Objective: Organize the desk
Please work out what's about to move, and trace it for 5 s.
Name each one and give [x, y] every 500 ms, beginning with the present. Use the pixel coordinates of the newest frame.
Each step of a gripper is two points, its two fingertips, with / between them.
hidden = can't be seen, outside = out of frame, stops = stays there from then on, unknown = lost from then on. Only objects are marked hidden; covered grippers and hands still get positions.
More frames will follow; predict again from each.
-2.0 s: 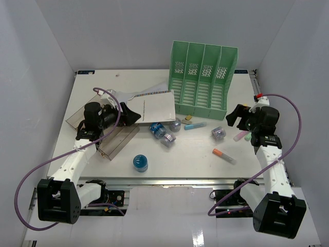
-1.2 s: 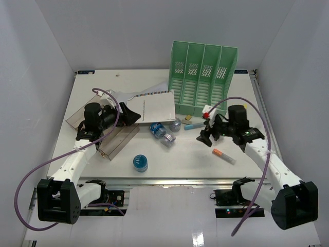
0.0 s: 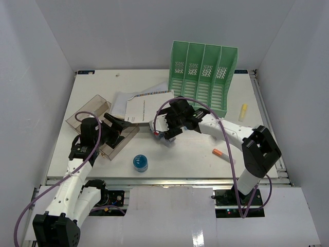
white spiral notebook: [151, 108] [151, 107] [151, 107] [151, 107] [152, 108] [152, 109] [151, 103] [156, 90] [162, 74] [167, 61] [169, 63]
robot's left gripper: [124, 136]/[130, 123] [125, 137]/[131, 124] [127, 137]/[132, 123] [131, 130]/[135, 117] [138, 121]/[141, 111] [140, 116]/[141, 113] [141, 107]/[141, 106] [143, 82]/[144, 81] [161, 64]/[162, 64] [161, 58]/[161, 58] [163, 60]/[164, 60]
robot's right gripper: [169, 129]/[165, 114] [168, 124]/[165, 114] [166, 121]/[165, 116] [163, 118]/[163, 116] [162, 118]/[162, 116] [162, 120]/[162, 119] [163, 125]/[164, 110] [198, 110]/[208, 95] [210, 125]/[220, 112] [210, 127]/[220, 114] [211, 128]/[221, 114]

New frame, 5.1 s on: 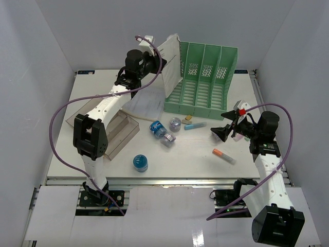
white spiral notebook: [170, 64] [177, 64] [175, 76] stops
robot's left gripper: [166, 61]/[166, 61] [175, 62]/[175, 62] [170, 75]/[173, 76] [161, 68]/[176, 73] [132, 88]/[149, 96] [112, 107]/[131, 111] [100, 113]/[120, 114] [101, 114]/[120, 115] [101, 114]/[120, 115] [107, 115]/[125, 116] [120, 123]/[134, 119]
robot's right gripper: [211, 128]/[221, 114] [211, 128]/[221, 114] [211, 128]/[221, 115] [210, 130]/[220, 115] [192, 122]/[197, 106] [159, 116]/[161, 101] [149, 118]/[153, 105] [146, 122]/[150, 108] [146, 119]/[148, 112] [146, 118]/[146, 117] [145, 109]/[145, 108]

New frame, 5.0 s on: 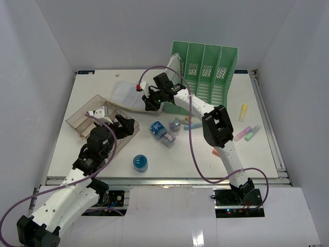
translucent document pouch: [137, 97] [136, 97] [135, 98] [135, 100] [133, 99] [128, 86] [123, 72] [131, 59] [152, 50] [176, 49] [177, 50]
robot's left gripper: [119, 122]/[133, 119] [123, 122]/[132, 114] [125, 111]/[131, 102] [123, 111]/[127, 101] [124, 101]/[125, 99] [126, 97]/[126, 97] [118, 76]/[118, 76] [119, 66]/[119, 66] [151, 56]/[151, 56] [168, 54]/[168, 54] [171, 50]/[171, 50]
robot's right gripper: [145, 110]/[146, 110] [144, 108]/[144, 108] [144, 105]/[144, 105] [144, 108]/[144, 107] [146, 111]/[146, 110] [147, 117]/[149, 105] [165, 111]/[169, 97] [194, 116]/[201, 102] [209, 126]/[217, 113] [212, 128]/[221, 115] [212, 128]/[220, 115]

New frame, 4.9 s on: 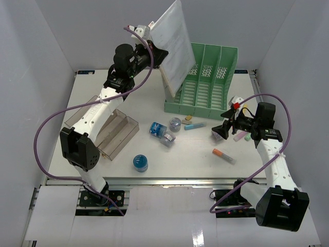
translucent document pouch: [173, 48] [187, 57] [191, 59] [192, 65] [190, 70] [187, 71] stops
robot's left gripper: [167, 51]/[167, 51] [184, 59]/[184, 59] [188, 64]/[188, 64] [189, 67]/[189, 67] [185, 79]/[191, 82] [177, 65]/[192, 73] [148, 105]/[164, 112] [150, 127]/[164, 133] [150, 124]/[164, 131] [151, 127]/[163, 132] [148, 126]/[161, 130]

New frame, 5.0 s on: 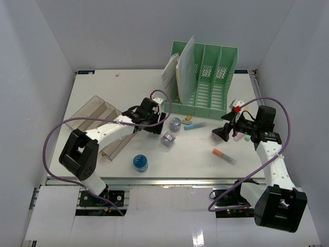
blue labelled jar: [155, 127] [122, 103] [93, 97] [91, 101] [92, 102] [94, 106] stops
robot's left gripper: [148, 125]/[160, 130] [110, 106]/[123, 102] [84, 100]/[94, 91] [83, 106]/[93, 97] [85, 106]/[95, 96] [87, 105]/[99, 95] [95, 103]/[107, 96] [127, 131]/[139, 127] [115, 134]/[129, 129] [109, 142]/[122, 133] [109, 150]/[120, 139]
robot's right gripper: [213, 130]/[221, 117] [212, 130]/[220, 117] [211, 131]/[219, 117] [211, 131]/[219, 117] [212, 130]/[219, 117] [211, 131]/[218, 117] [192, 148]/[191, 130] [176, 149]/[174, 132] [157, 168]/[153, 151] [143, 172]/[139, 154] [141, 171]/[138, 155]

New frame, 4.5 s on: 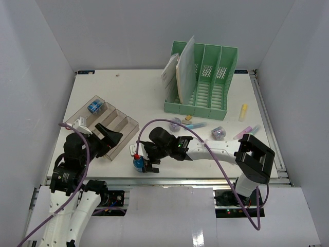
blue lidded jar: [140, 164] [140, 165] [140, 166] [141, 166] [151, 148] [153, 147] [152, 147] [149, 147] [147, 147] [131, 133] [109, 116]
robot's left gripper: [109, 142]/[121, 134] [110, 151]/[120, 139] [113, 157]/[122, 144] [119, 159]/[128, 147] [133, 155]/[141, 147] [140, 149]/[146, 143] [141, 149]/[146, 142] [142, 149]/[147, 143] [141, 150]/[146, 143] [138, 147]/[145, 141] [101, 120]/[112, 111]
robot's right gripper: [143, 172]/[139, 154] [141, 172]/[138, 155] [142, 173]/[139, 156] [141, 173]/[138, 160] [152, 151]/[151, 137] [154, 153]/[152, 139] [151, 150]/[149, 137] [148, 153]/[145, 139] [146, 153]/[144, 139] [151, 150]/[147, 133] [177, 144]/[176, 126]

